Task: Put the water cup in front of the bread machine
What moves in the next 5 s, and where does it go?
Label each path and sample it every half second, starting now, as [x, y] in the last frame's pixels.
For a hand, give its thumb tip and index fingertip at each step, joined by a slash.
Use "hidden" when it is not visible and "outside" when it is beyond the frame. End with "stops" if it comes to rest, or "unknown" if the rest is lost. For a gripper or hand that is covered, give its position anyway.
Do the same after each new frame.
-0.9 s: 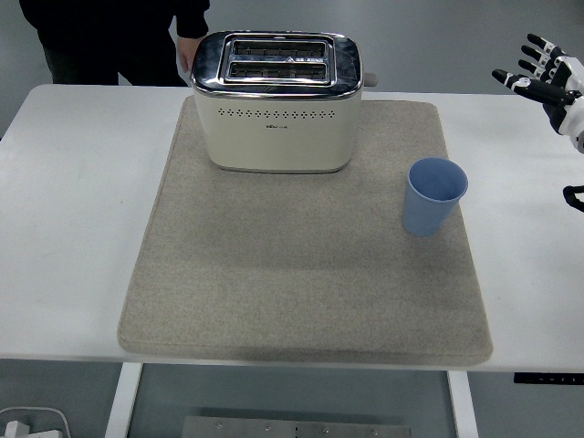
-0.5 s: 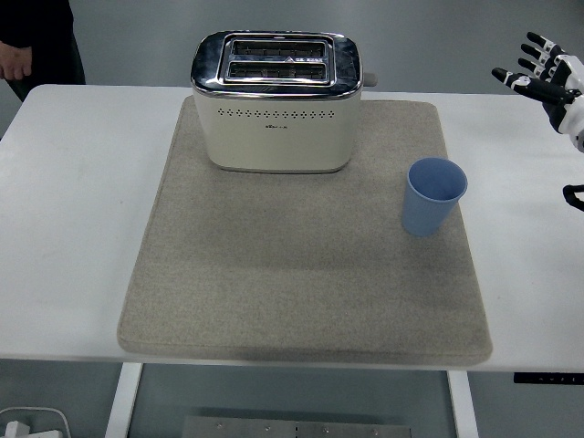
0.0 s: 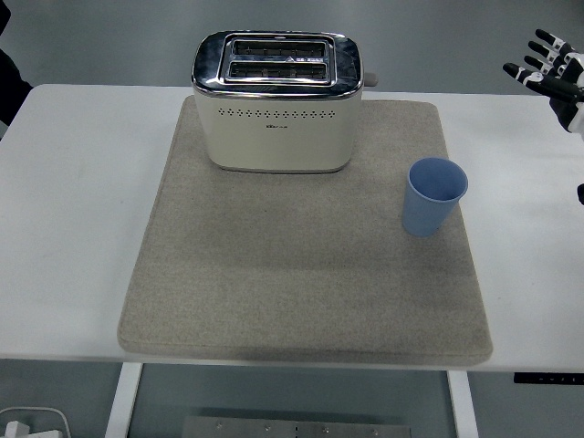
blue plastic cup: [433, 196] [433, 196] [433, 196] [433, 196] [433, 196] [428, 194] [423, 187] [371, 184] [311, 172] [286, 172] [279, 183]
black and white robot hand: [506, 68]/[537, 33] [489, 113]/[505, 62] [483, 176]/[488, 113] [461, 216]/[461, 149] [432, 224]/[435, 160] [412, 220]/[414, 159] [406, 208]/[412, 161] [355, 204]/[360, 157] [295, 190]/[302, 143] [269, 188]/[277, 144] [260, 192]/[265, 135]

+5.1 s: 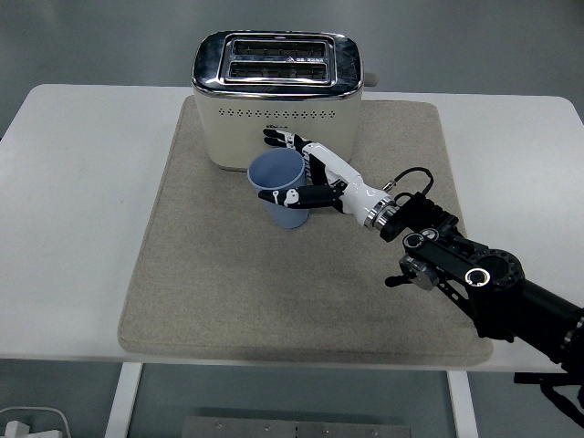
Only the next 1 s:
blue plastic cup: [280, 187] [294, 189] [295, 190]
black and white robot hand: [260, 194]/[265, 131] [289, 193]/[291, 127] [345, 193]/[345, 128]

